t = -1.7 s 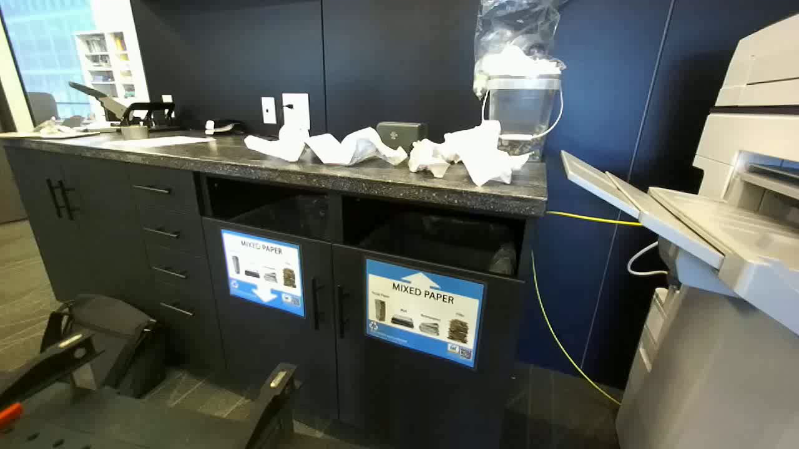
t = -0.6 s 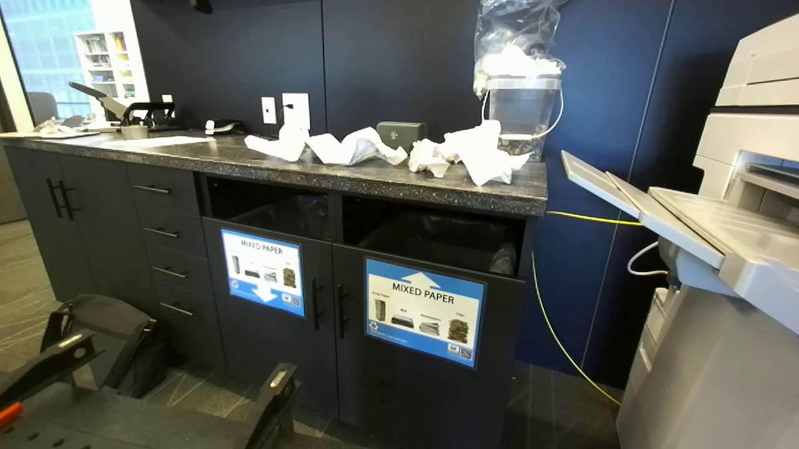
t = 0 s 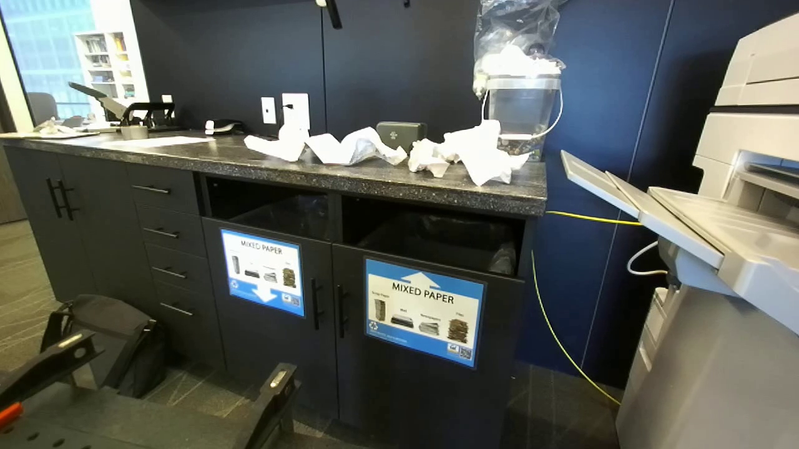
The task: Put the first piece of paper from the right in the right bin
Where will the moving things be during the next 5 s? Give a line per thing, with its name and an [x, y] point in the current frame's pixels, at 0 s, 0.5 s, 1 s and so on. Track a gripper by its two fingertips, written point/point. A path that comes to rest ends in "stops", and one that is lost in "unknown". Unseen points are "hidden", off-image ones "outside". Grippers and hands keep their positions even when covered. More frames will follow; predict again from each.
large crumpled white paper: [487, 153] [487, 153] [487, 153] [487, 153] [487, 153] [488, 154] [493, 155] [499, 155] stops
gripper: [409, 5]/[345, 27] [425, 50]/[370, 60] [462, 102]/[414, 109] [487, 128]/[442, 133] [488, 131]/[446, 136] [486, 142]/[445, 147] [502, 151]/[460, 155] [508, 152]/[467, 156] [509, 154]/[468, 158] [504, 159]/[476, 162] [495, 164]/[491, 164]

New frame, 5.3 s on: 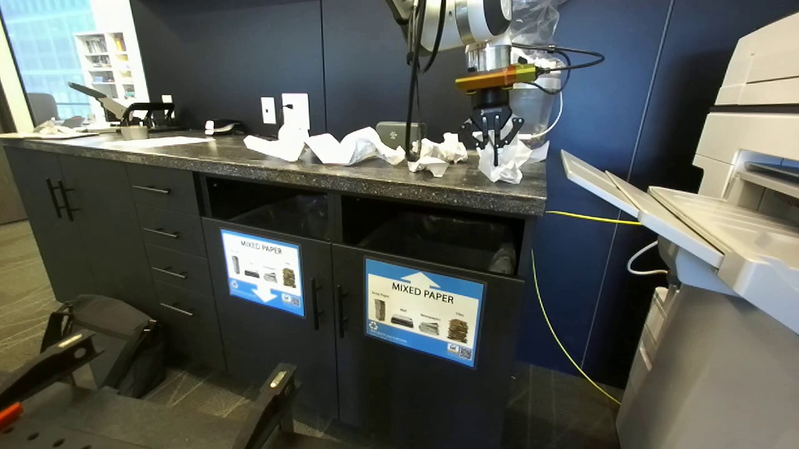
large crumpled white paper: [506, 158] [507, 160] [492, 164] [474, 170] [454, 188] [408, 210] [371, 237] [384, 225] [403, 246] [417, 251] [428, 246]
gripper: [498, 165]/[492, 166] [498, 168]/[492, 168] [482, 175]/[476, 175] [463, 183]/[457, 183] [440, 192]/[434, 192] [400, 210]/[394, 210] [365, 235]/[359, 234] [378, 221]/[372, 220] [398, 247]/[392, 246] [411, 260]/[405, 259] [429, 246]/[424, 245]

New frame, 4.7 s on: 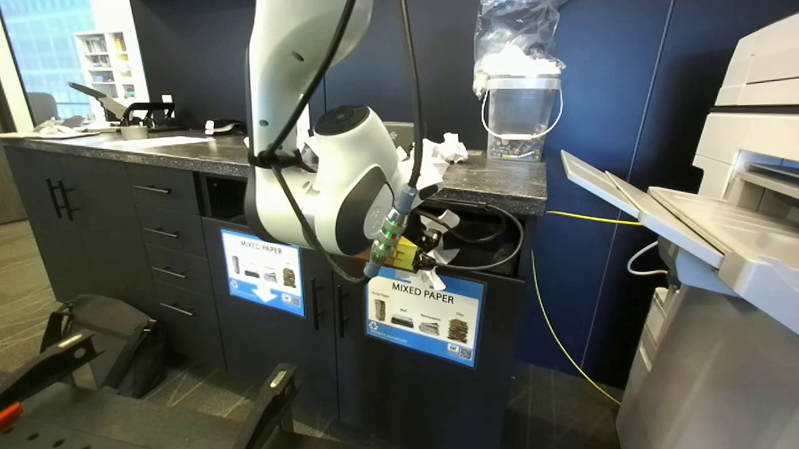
large crumpled white paper: [422, 251] [434, 243] [439, 241] [441, 247] hidden hidden hidden hidden hidden hidden hidden
gripper: [419, 255]/[414, 254] [435, 241]/[430, 240] [443, 234]/[439, 233] [446, 239]/[441, 238] [446, 239]/[441, 238] [446, 240]/[441, 239] [455, 242]/[432, 237] [453, 248]/[422, 240] [444, 254]/[414, 245] [438, 255]/[407, 248] [428, 247]/[396, 244]

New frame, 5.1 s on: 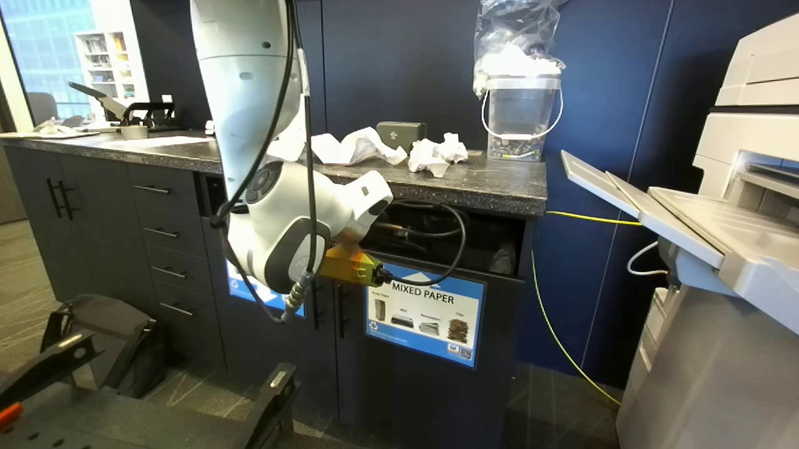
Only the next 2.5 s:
gripper: [426, 246]/[393, 243] [405, 239]/[368, 239] [405, 235]/[358, 236] [437, 248]/[375, 259] [434, 220]/[375, 244] [400, 187]/[338, 207]

